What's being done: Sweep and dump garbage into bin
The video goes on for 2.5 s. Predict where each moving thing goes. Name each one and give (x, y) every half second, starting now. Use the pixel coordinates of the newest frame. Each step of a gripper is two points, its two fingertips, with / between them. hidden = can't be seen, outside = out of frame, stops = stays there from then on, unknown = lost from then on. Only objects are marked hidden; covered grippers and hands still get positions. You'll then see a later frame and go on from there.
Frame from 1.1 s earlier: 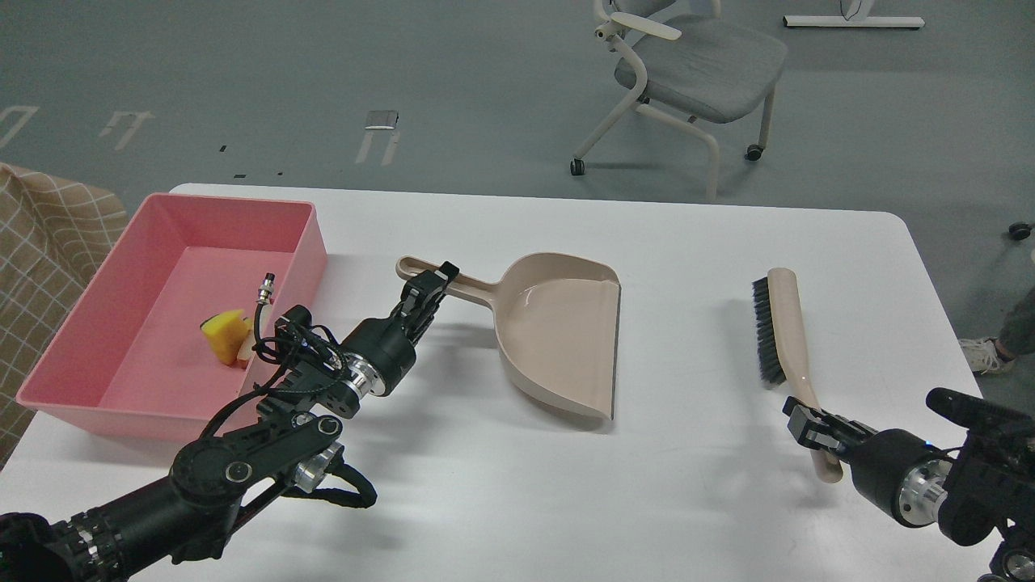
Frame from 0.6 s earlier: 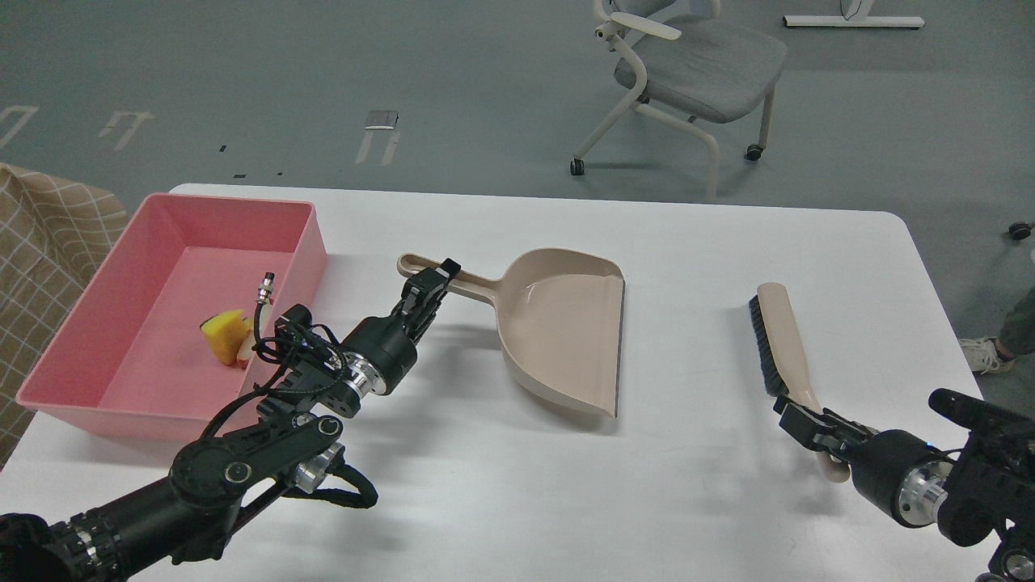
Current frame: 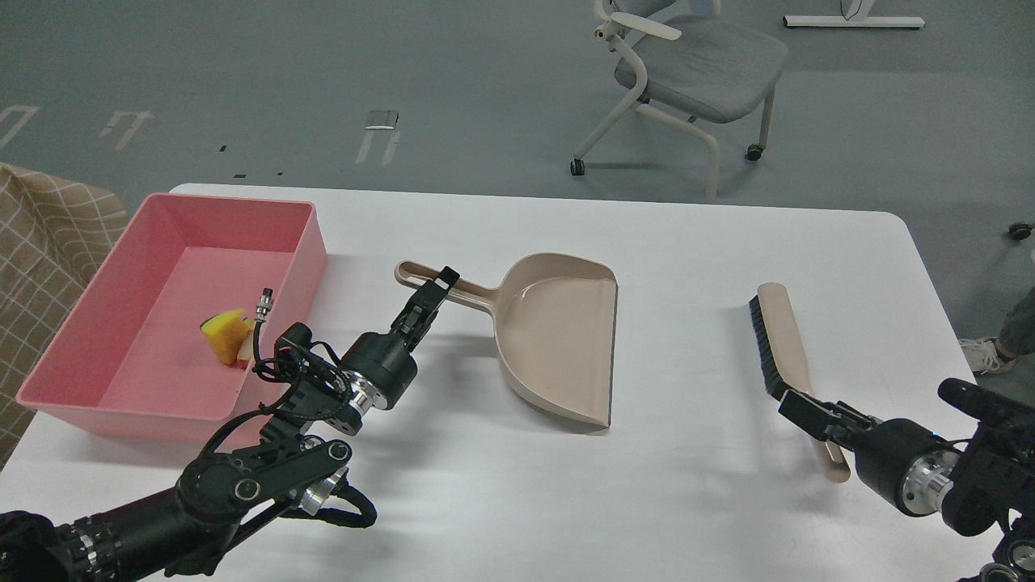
robot's left gripper: (457, 267)/(440, 300) (460, 260)/(444, 293) (448, 256)/(431, 288) (417, 244)/(398, 275) (392, 219)/(372, 251) (403, 167)/(391, 203)
robot's right gripper: (774, 388)/(828, 407) (781, 381)/(834, 402) (781, 377)/(833, 398) (780, 370)/(830, 390) (782, 364)/(834, 385) (842, 276)/(888, 305)

